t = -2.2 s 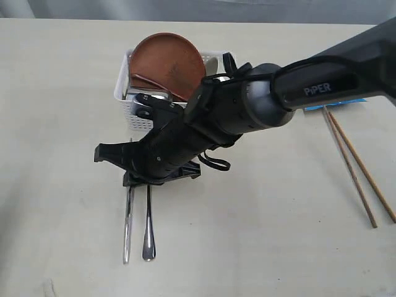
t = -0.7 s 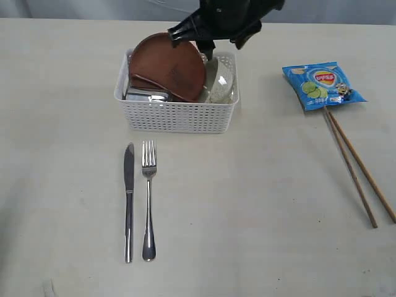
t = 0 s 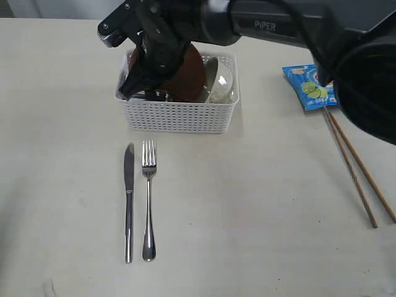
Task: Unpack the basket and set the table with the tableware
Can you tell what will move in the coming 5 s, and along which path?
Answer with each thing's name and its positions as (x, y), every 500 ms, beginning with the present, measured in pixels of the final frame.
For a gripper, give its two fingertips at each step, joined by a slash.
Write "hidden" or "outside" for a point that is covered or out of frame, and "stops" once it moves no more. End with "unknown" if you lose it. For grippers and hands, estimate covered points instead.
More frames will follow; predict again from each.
red-brown wooden spoon: (165, 88) (166, 89) (175, 80) (209, 46) (293, 24) hidden (393, 142) (380, 155) stops
robot's right gripper: (148, 84)/(162, 71) (144, 86)/(153, 74) (154, 65)/(157, 60) (151, 3)/outside outside (389, 101)/(395, 99) (376, 117)/(382, 115) (353, 99)/(378, 94) (230, 40)/(264, 34) (203, 70)/(232, 67) (203, 72)/(222, 68)

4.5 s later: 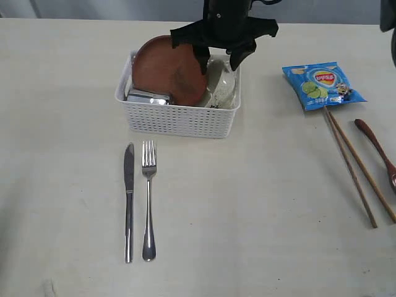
white plastic basket: (178, 95) (178, 95) (178, 96) (172, 97) (168, 98) stops
brown wooden plate: (171, 71) (171, 71) (170, 72) (162, 74) (163, 78) (167, 79) stops
white ceramic bowl: (218, 85) (217, 86) (216, 87) (209, 73) (207, 37) (258, 46) (295, 100) (265, 168) (248, 193) (244, 190) (244, 190)
robot's right gripper: (203, 70)/(232, 67) (203, 72)/(222, 68) (208, 79)/(226, 74) (221, 75)/(223, 74) (232, 18)/(235, 16) outside (321, 129)/(325, 128) (294, 178)/(297, 178) (264, 180)/(271, 179) (258, 155)/(285, 150) (377, 150)/outside

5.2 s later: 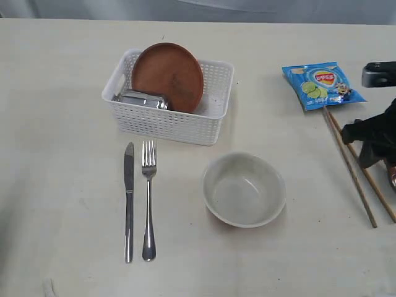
red-brown wooden spoon: (380, 155) (380, 155) (381, 147) (383, 138) (385, 129) (280, 130) (239, 139) (240, 151) (241, 163) (242, 168) (242, 168)
robot's right gripper: (363, 164)/(391, 163) (382, 140)/outside (367, 150)/(391, 144) (361, 153)/(368, 152) (372, 114)/(380, 114) (272, 98)/(280, 100) (226, 130)/(233, 130) (228, 144)/(236, 143) (221, 137)/(246, 133) (326, 139)/(355, 137) (327, 162)/(352, 157)

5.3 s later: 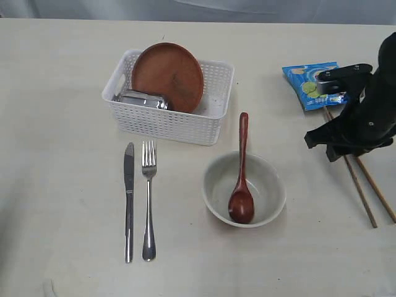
wooden chopstick: (350, 167) (348, 166) (333, 160) (279, 178) (259, 188) (260, 193) (255, 198) (252, 199) (249, 199) (242, 202) (237, 202)
robot's right gripper: (329, 158)/(355, 153) (335, 170)/(347, 167) (325, 146)/(329, 145) (266, 172)/(270, 173) (250, 183)/(254, 184) (253, 187)/(257, 188) (245, 189)/(249, 191) (246, 193)/(251, 195) (242, 192)/(246, 193) (234, 192)/(255, 198) (241, 169)/(271, 172)

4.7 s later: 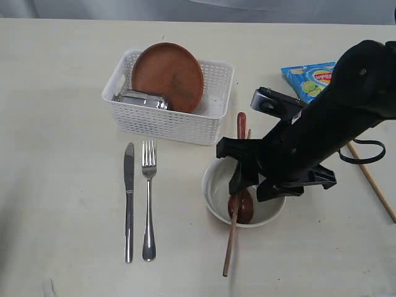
wooden chopstick: (363, 167) (363, 167) (363, 167) (363, 167) (361, 159) (346, 144) (319, 155) (278, 183) (252, 199) stops
robot's right gripper: (230, 188)/(259, 196) (267, 161)/(299, 160) (355, 171)/(384, 166) (355, 174)/(375, 167) (369, 177)/(372, 176) (347, 153)/(349, 152) (312, 159)/(315, 159) (253, 213)/(256, 215) (250, 200)/(253, 202) (246, 194)/(249, 196) (249, 197)/(252, 199)

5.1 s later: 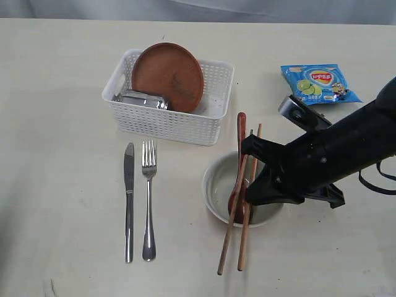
wooden chopstick: (250, 197) (252, 198) (252, 198) (252, 198) (252, 198) (252, 198) (252, 198) (252, 198) (252, 198) (250, 198) (242, 196)
robot's right gripper: (249, 197)/(252, 199) (238, 191)/(262, 204) (235, 174)/(259, 182) outside/(217, 272) outside outside (216, 296)/(216, 296) (267, 213)/(267, 213) (277, 183)/(277, 183) (264, 192)/(264, 192) (250, 193)/(250, 193)

